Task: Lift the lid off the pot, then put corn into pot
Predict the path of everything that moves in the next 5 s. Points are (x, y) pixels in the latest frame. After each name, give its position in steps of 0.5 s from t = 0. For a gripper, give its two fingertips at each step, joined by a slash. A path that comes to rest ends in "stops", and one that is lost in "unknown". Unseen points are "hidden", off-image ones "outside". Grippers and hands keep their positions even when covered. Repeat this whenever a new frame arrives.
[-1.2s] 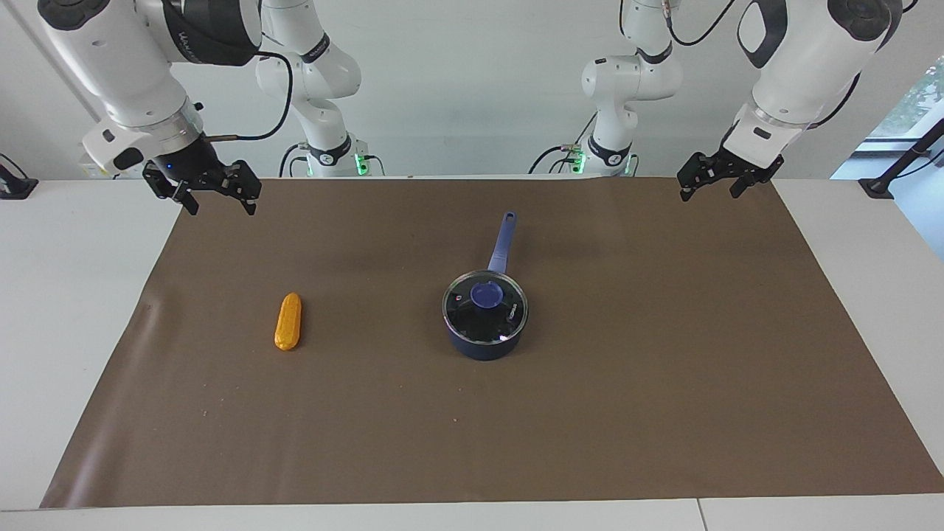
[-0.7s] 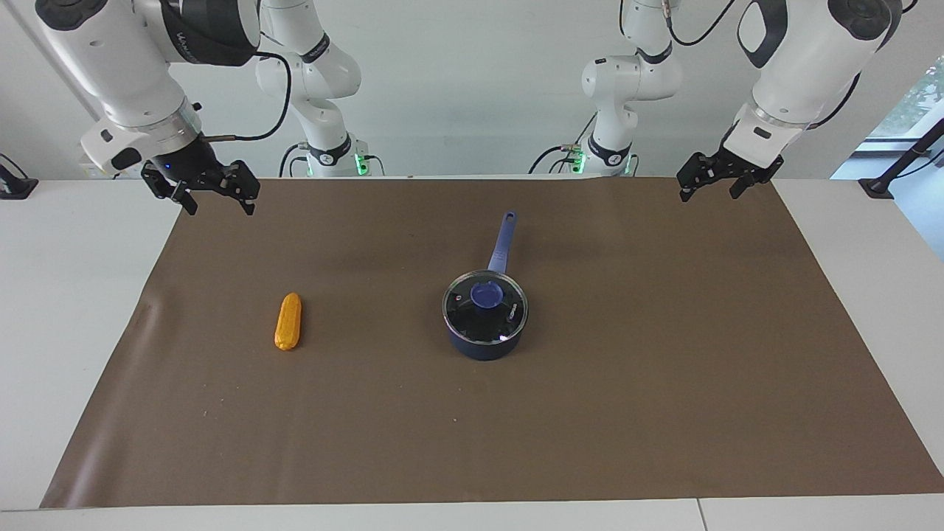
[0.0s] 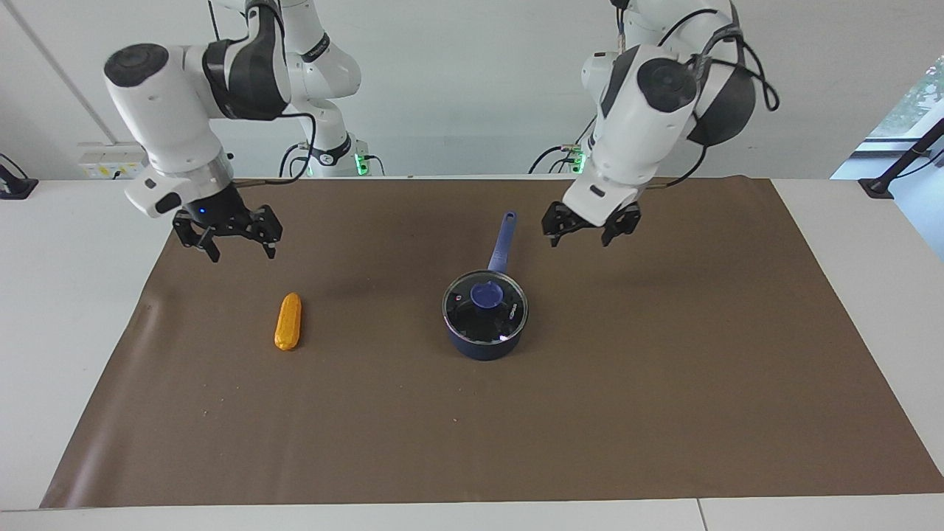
yellow corn cob: (289, 322) (289, 322) (289, 322) (290, 322) (291, 324) (300, 322) (310, 319) (310, 318) (311, 317) (312, 316) (327, 312)
glass lid with blue knob: (485, 305) (485, 305) (485, 305) (485, 306) (485, 307) (485, 307) (485, 307) (485, 306) (485, 305) (488, 302) (516, 296)
robot's left gripper: (556, 242)/(603, 242) (478, 284)/(522, 283) (464, 287)/(509, 286) (464, 299)/(508, 297) (465, 302)/(508, 299) (465, 301)/(508, 298) (467, 302)/(504, 299) (469, 302)/(503, 299) (471, 302)/(501, 300) (471, 302)/(502, 300) (490, 287)/(522, 284)
robot's right gripper: (218, 259)/(270, 256) (255, 298)/(299, 298) (273, 311)/(314, 311) (276, 316)/(312, 316) (286, 318)/(305, 319) (298, 312)/(316, 311) (303, 310)/(322, 309) stops

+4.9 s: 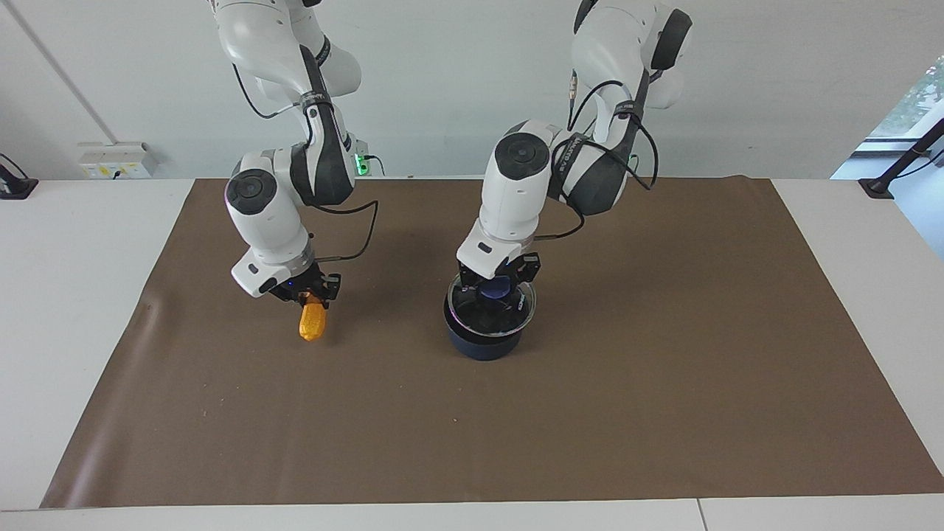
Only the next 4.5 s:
yellow corn cob: (313, 316) (372, 304) (486, 301) (482, 307) (478, 313) (481, 320) (477, 319) stops
glass lid with blue knob: (491, 299) (590, 291) (722, 308) (716, 307) (710, 305) stops
robot's left gripper: (478, 293)/(510, 290) (580, 285)/(614, 281) (717, 303)/(747, 302) (711, 298)/(738, 297) (705, 302)/(731, 300) (700, 302)/(726, 300) (704, 301)/(742, 299) (707, 261)/(753, 260) (698, 209)/(745, 207) (699, 205)/(746, 202)
robot's right gripper: (306, 307)/(324, 306) (366, 293)/(386, 292) (477, 296)/(496, 295) (478, 305)/(496, 303) (466, 307)/(491, 306) (434, 289)/(481, 289) (261, 219)/(321, 218) (204, 202)/(260, 202) (190, 200)/(247, 198) (186, 202)/(243, 201)

